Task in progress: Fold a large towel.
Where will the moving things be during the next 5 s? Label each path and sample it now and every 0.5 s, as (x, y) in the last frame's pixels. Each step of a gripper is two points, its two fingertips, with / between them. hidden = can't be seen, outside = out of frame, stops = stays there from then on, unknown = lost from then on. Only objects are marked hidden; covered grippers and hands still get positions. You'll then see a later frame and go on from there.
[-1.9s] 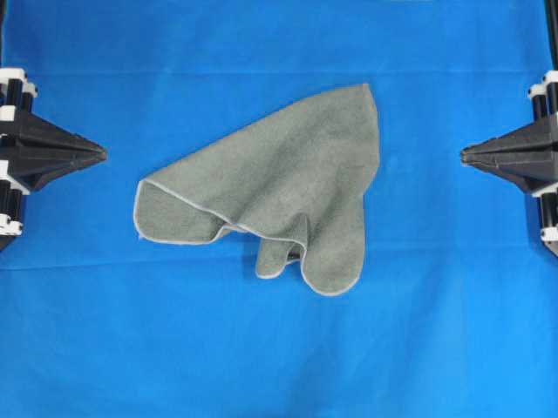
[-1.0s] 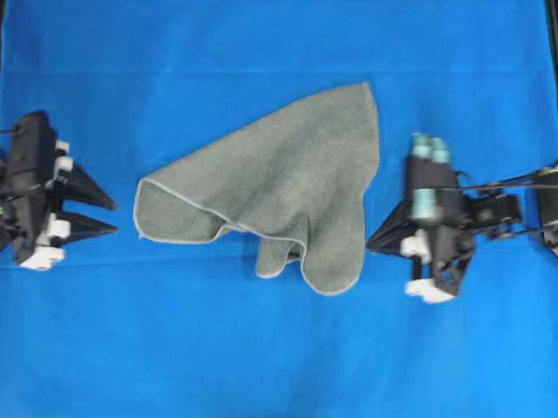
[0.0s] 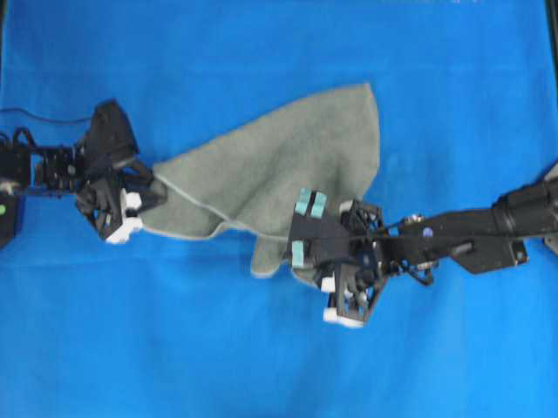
large grey towel: (280, 185) (262, 184) (222, 189) (290, 107) (286, 136) (279, 233) (287, 197) (289, 154) (289, 167) (289, 190) (289, 212)
robot's left gripper: (150, 189)/(158, 211) (139, 189)/(140, 195) (123, 92)/(124, 102) outside (43, 122)/(40, 136) outside (111, 13)/(112, 24) (132, 6)/(134, 15) (132, 169)/(131, 176) (139, 247)/(138, 254) (141, 250)/(132, 293)
robot's right gripper: (314, 296)/(319, 260) (313, 280)/(314, 261) (355, 209)/(355, 185) outside (555, 102)/(546, 72) outside (461, 26)/(474, 7) outside (447, 189)/(455, 175) (438, 270)/(444, 256) (434, 292)/(449, 257)

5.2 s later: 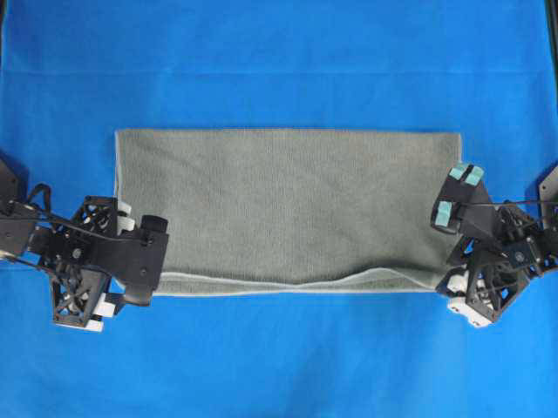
large grey towel: (289, 212) (289, 212) (289, 212) (289, 194) (289, 177) (289, 159) (319, 125) (309, 147) (337, 159) (376, 171) (343, 190)
robot's left gripper: (144, 256)/(134, 302) (165, 169)/(162, 215) (155, 109)/(163, 149) (152, 131)/(154, 147) (144, 135)/(145, 143) (135, 126)/(136, 135) (154, 198)/(153, 208) (238, 325)/(234, 338) (357, 370)/(353, 383) (391, 383)/(389, 395) (247, 337)/(248, 346)
robot's right gripper: (432, 298)/(450, 255) (417, 185)/(443, 145) (407, 140)/(434, 102) (402, 150)/(426, 116) (417, 140)/(426, 127) (439, 106)/(450, 89) (430, 21)/(444, 6) outside outside outside outside

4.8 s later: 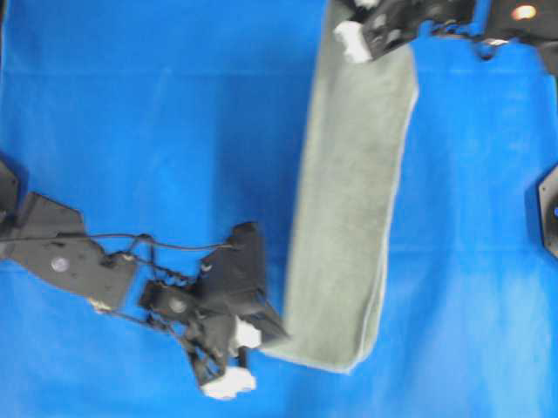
large grey towel: (350, 190) (331, 191) (312, 191) (298, 192) (296, 192) (296, 192) (296, 192) (296, 191) (299, 178) (298, 185) (295, 230)
robot's left gripper: (290, 343)/(291, 353) (227, 333)/(228, 341) (232, 306)/(234, 341) (217, 265)/(213, 320) (203, 113)/(207, 172) (220, 7)/(242, 53) (243, 9)/(266, 45) (250, 29)/(254, 34) (251, 2)/(255, 8) (237, 34)/(241, 41) (217, 207)/(217, 214)
robot's right gripper: outside (276, 13)/outside (271, 21)/outside (288, 20)/outside (366, 50)/outside (371, 59)/(400, 16) (364, 67)/(390, 31) (364, 55)/(375, 41) (376, 26)/(388, 12) (369, 52)/(380, 36) (362, 208)/(366, 190)

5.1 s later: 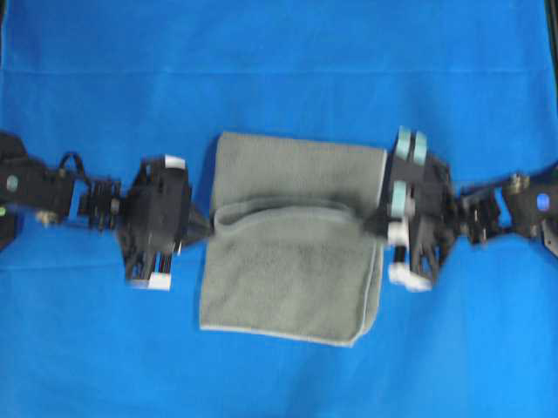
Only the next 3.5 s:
large grey towel: (295, 239) (293, 250) stops
robot's left gripper: (215, 231)/(214, 239) (206, 288)/(204, 296) (214, 275)/(206, 314) (197, 307)/(181, 353) (171, 286)/(148, 339) (86, 204)/(64, 262) (70, 150)/(65, 201) (70, 146)/(67, 196)
robot's right gripper: (362, 232)/(366, 213) (358, 295)/(360, 276) (347, 308)/(349, 280) (353, 372)/(348, 320) (380, 326)/(372, 266) (466, 240)/(461, 176) (477, 164)/(492, 114) (472, 166)/(488, 118)

